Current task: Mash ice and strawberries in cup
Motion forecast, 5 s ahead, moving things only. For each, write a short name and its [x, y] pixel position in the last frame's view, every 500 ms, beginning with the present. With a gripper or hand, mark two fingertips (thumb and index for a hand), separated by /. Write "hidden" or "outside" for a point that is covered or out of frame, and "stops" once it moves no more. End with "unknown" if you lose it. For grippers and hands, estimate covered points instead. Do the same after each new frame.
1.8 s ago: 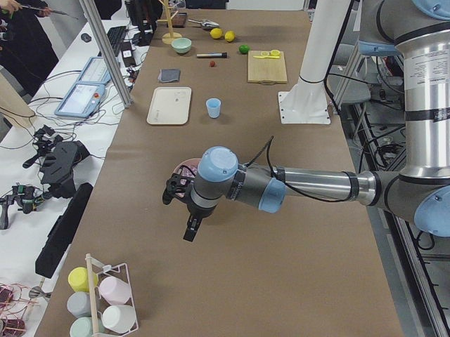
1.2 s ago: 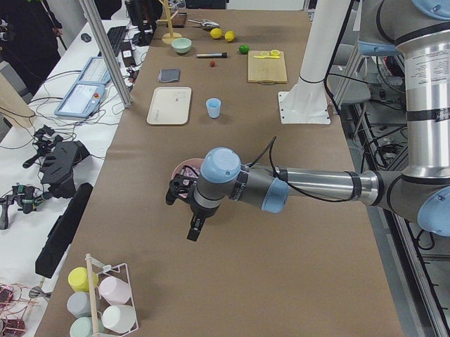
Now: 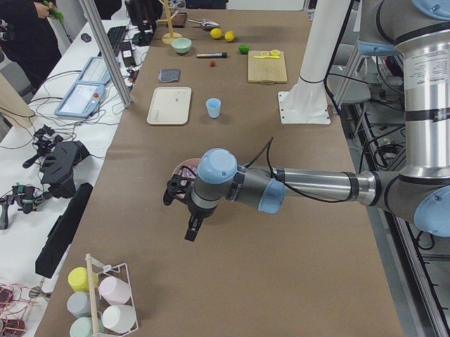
hand on the left: [51, 10]/[54, 16] [43, 38]/[42, 44] [36, 64]/[32, 69] [33, 60]/[29, 65] [29, 56]/[25, 61] [34, 56]/[30, 61] [38, 56]/[34, 62] [46, 59]/[43, 64] [55, 61]/[52, 66] stops
hand on the right: [51, 4]/[56, 8] outside outside outside [58, 27]/[59, 32] outside outside outside outside outside outside
robot's left gripper: [190, 236]/[199, 212] [189, 235]/[198, 211] [190, 237]/[199, 212] [187, 232]/[196, 208] [179, 222]/[191, 200] [177, 202]/[186, 181] [185, 188]/[186, 168] [187, 182]/[185, 163] [190, 183]/[186, 165] [192, 178]/[186, 162] [190, 182]/[185, 167]

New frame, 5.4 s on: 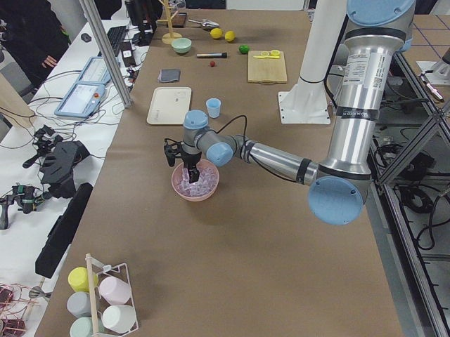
clear ice cube: [199, 185] [199, 185] [199, 185] [199, 185] [199, 184] [199, 182] [196, 176] [190, 167] [195, 148] [202, 126] [210, 105]
hand on the left: [56, 61]/[53, 67] [50, 60]/[49, 65] [46, 59]/[45, 64] [43, 58]/[41, 63] [41, 57]/[38, 62] [41, 57]/[37, 62] [43, 58]/[40, 63] [48, 59]/[44, 64] stops
hand on the right: outside outside [58, 26]/[60, 30] [60, 27]/[62, 32] [62, 27]/[64, 32] [64, 23]/[66, 28] [67, 23]/[68, 28] [69, 26]/[71, 30] outside outside outside
robot's left gripper: [192, 183]/[187, 168] [195, 186]/[190, 172] [196, 186]/[191, 173] [197, 188]/[192, 175] [196, 186]/[193, 178] [196, 185]/[194, 179] [194, 179]/[192, 175] [186, 171]/[184, 167] [180, 136]/[178, 131] [195, 109]/[193, 104] [206, 101]/[205, 97]

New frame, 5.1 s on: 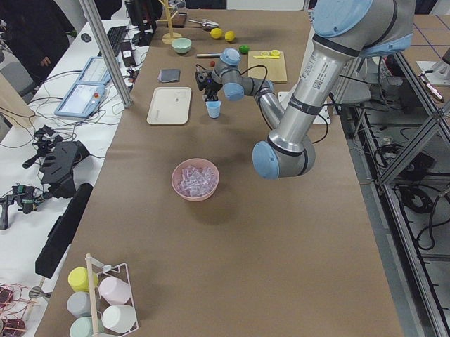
robot's left gripper: [208, 101]/[207, 97] [212, 103]/[211, 99] [213, 103]/[212, 97] [215, 105]/[211, 91] [206, 108]/[202, 94] [195, 130]/[195, 116] [193, 153]/[195, 138] [192, 172]/[195, 157] [192, 180]/[194, 165] stops

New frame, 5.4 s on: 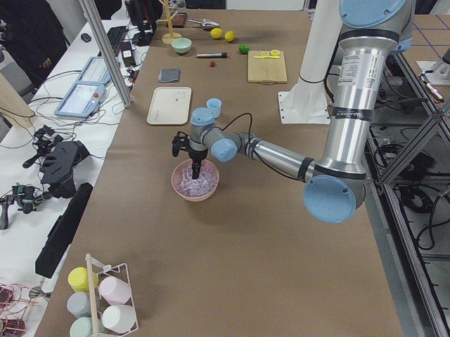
clear ice cube: [195, 179] [195, 179] [196, 178] [196, 175] [196, 172] [193, 155] [190, 137] [195, 124] [205, 115] [214, 105] hidden
hand on the left: [51, 62]/[48, 67] [43, 60]/[39, 65] [39, 58]/[35, 64] [42, 61]/[39, 66] [46, 63]/[42, 68] [48, 62]/[44, 67] [49, 61]/[46, 66] [47, 60]/[45, 65] [45, 60]/[42, 65] [42, 59]/[39, 65] [41, 59]/[38, 64]
robot's left gripper: [195, 179]/[196, 168] [195, 180]/[196, 169] [195, 179]/[197, 170] [197, 175]/[198, 171] [197, 173]/[197, 169] [195, 169]/[196, 164] [189, 144]/[189, 139] [193, 112]/[193, 107] [209, 101]/[208, 97] [215, 101]/[214, 97] [214, 101]/[213, 97]

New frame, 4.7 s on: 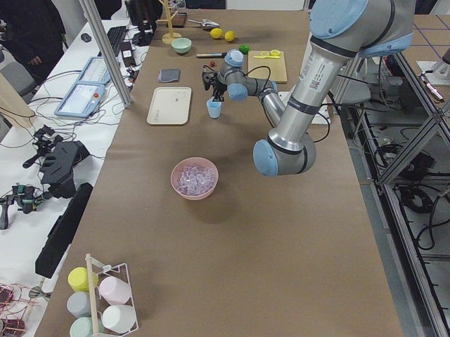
robot's left gripper: [214, 101]/[214, 98] [214, 103]/[213, 95] [212, 104]/[209, 89] [204, 111]/[202, 96] [200, 123]/[200, 107] stops
robot's right gripper: [220, 2]/outside [220, 2]/outside [211, 0]/outside [203, 12]/[202, 8] [205, 43]/[203, 38] [212, 56]/[209, 49] [214, 62]/[211, 55] [215, 64]/[212, 57] [215, 65]/[213, 58] [213, 63]/[212, 61] [205, 54]/[204, 52]

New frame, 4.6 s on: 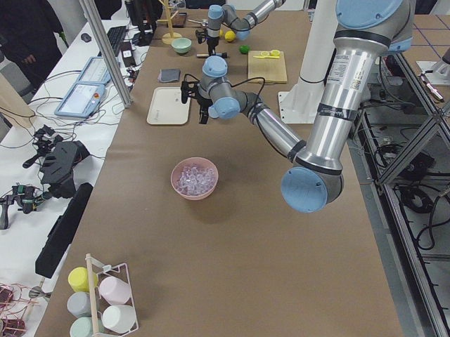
hand on the left: [34, 58]/[31, 63] [38, 61]/[34, 66] [41, 64]/[38, 69] [41, 63]/[37, 68] [44, 63]/[40, 68] [47, 63]/[44, 68] [49, 60]/[46, 66] outside outside outside outside
robot's right gripper: [212, 63]/[211, 60] [204, 54]/[203, 51] [208, 68]/[207, 66] [214, 87]/[212, 84] [214, 95]/[213, 93] [214, 101]/[212, 99] [212, 95]/[209, 90] [203, 66]/[202, 61] [199, 47]/[199, 39] [205, 50]/[203, 42] [205, 53]/[204, 45]

